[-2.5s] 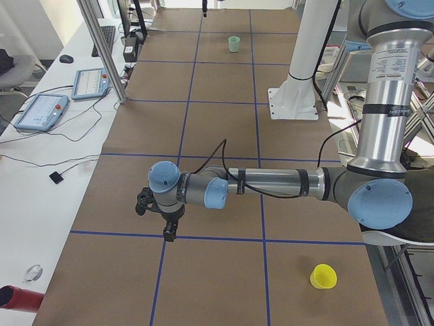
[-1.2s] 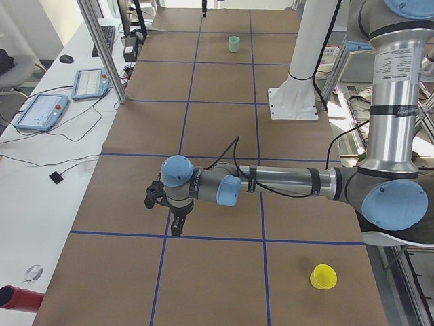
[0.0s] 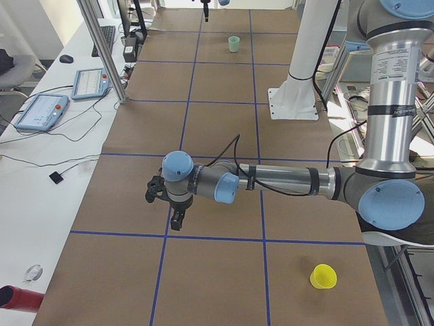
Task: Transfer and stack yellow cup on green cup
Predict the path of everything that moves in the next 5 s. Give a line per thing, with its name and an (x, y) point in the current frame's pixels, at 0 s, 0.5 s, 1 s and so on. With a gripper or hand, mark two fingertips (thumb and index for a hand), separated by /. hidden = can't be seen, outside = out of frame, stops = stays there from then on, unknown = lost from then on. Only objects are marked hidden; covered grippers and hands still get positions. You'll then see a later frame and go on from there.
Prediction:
robot's left gripper: (179, 226)/(186, 204) (184, 222)/(186, 200) (186, 221)/(181, 202) (203, 242)/(188, 228) (232, 250)/(209, 248) (274, 239)/(253, 247) (299, 244)/(280, 255) (309, 264)/(291, 278) (317, 271)/(300, 285) (323, 266)/(306, 281) (328, 271)/(311, 286)
robot's right gripper: (206, 23)/(205, 17) (206, 25)/(205, 20) (206, 25)/(205, 20) (206, 25)/(205, 20) (206, 28)/(205, 23) (205, 30)/(204, 25) (206, 31)/(204, 26) (206, 34)/(204, 28) (207, 36)/(205, 30) stops

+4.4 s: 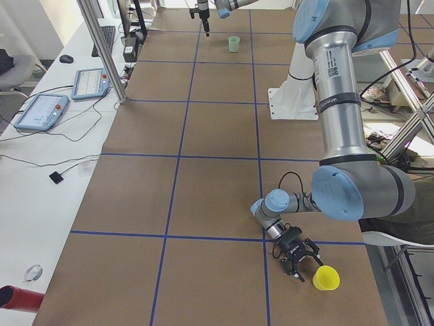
yellow cup: (326, 278) (326, 279) (326, 279) (327, 279) (328, 280) (331, 291) (333, 303) (328, 309) (269, 277) (210, 245) (182, 186)
robot's left gripper: (322, 266)/(305, 281) (327, 270)/(310, 285) (329, 271)/(313, 287) (333, 272)/(316, 288) (335, 278)/(321, 291) (345, 294)/(332, 306) (357, 316)/outside (344, 321)/outside (297, 311)/(276, 311) (219, 258)/(204, 252) (172, 187)/(166, 179)
robot's right gripper: (207, 37)/(205, 32) (207, 38)/(205, 33) (207, 38)/(205, 33) (206, 39)/(204, 34) (206, 39)/(204, 34) (206, 39)/(204, 34) (206, 39)/(204, 33) (206, 39)/(204, 34) (206, 39)/(204, 34) (203, 39)/(202, 34) (194, 38)/(193, 34)

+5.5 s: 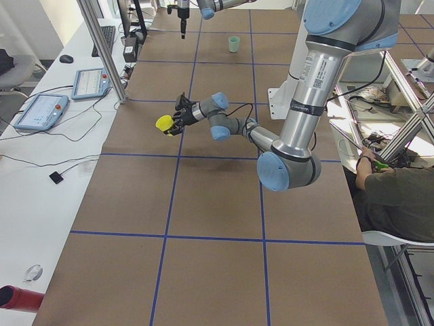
yellow cup: (165, 124) (178, 95) (190, 83) (203, 74) (206, 72) (209, 70) (211, 69) stops
green-handled reacher tool: (359, 147) (356, 150) (351, 155) (345, 160) stops
person's left hand: (372, 153)/(366, 148) (369, 153)/(362, 149) (370, 159)/(361, 155) (372, 164)/(360, 163) (372, 164)/(360, 163) (373, 164)/(360, 163) (374, 164)/(360, 163) (374, 165)/(360, 163) (374, 165)/(360, 163) (372, 164)/(360, 163) (369, 162)/(359, 163)
robot's left gripper: (164, 133)/(167, 124) (174, 102)/(181, 95) (188, 90)/(198, 86) (200, 80)/(210, 77) (207, 75)/(218, 72) (208, 74)/(219, 70) (209, 74)/(219, 70) stops
robot's right gripper: (183, 39)/(183, 35) (179, 47)/(180, 43) (186, 54)/(186, 50) (201, 62)/(200, 60) (205, 64)/(204, 62) (210, 66)/(209, 64) (213, 67)/(213, 65) stops

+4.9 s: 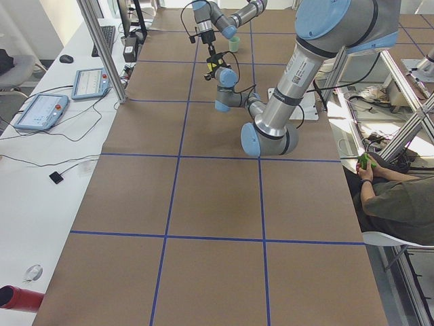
yellow cup: (213, 67) (215, 61) (220, 49) (226, 37) (229, 31) (232, 31) (234, 32) (234, 35) (234, 39) stops
robot's left gripper: (209, 73)/(220, 68) (210, 74)/(223, 67) (209, 78)/(222, 71) (203, 82)/(216, 75) (201, 85)/(214, 78) (201, 87)/(213, 79) (201, 87)/(213, 79) (201, 87)/(213, 79) (201, 88)/(213, 79) (193, 101)/(204, 92) (171, 120)/(179, 110)
robot's right gripper: (216, 67)/(216, 66) (213, 63)/(213, 62) (212, 50)/(212, 50) (223, 32)/(223, 32) (231, 27)/(231, 27) (233, 28)/(233, 28) (235, 29)/(235, 28) (235, 29)/(235, 29) (234, 30)/(235, 29) (228, 31)/(232, 27) (208, 31)/(211, 26)

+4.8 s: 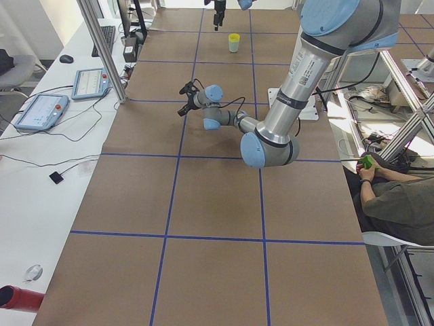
robot's left gripper: (179, 112)/(189, 103) (159, 132)/(166, 121) (137, 152)/(148, 142) (127, 175)/(139, 158) (129, 208)/(143, 188) (146, 226)/(157, 204) (161, 231)/(170, 208) (166, 229)/(173, 206) (170, 222)/(177, 199) (170, 221)/(177, 199) (168, 218)/(176, 196)
robot's right gripper: (216, 31)/(220, 26) (199, 29)/(203, 25) (193, 29)/(196, 24) (191, 24)/(194, 19) (192, 21)/(194, 15) (193, 21)/(195, 15) (194, 23)/(196, 17) (198, 24)/(199, 19) (199, 24)/(200, 18) stops

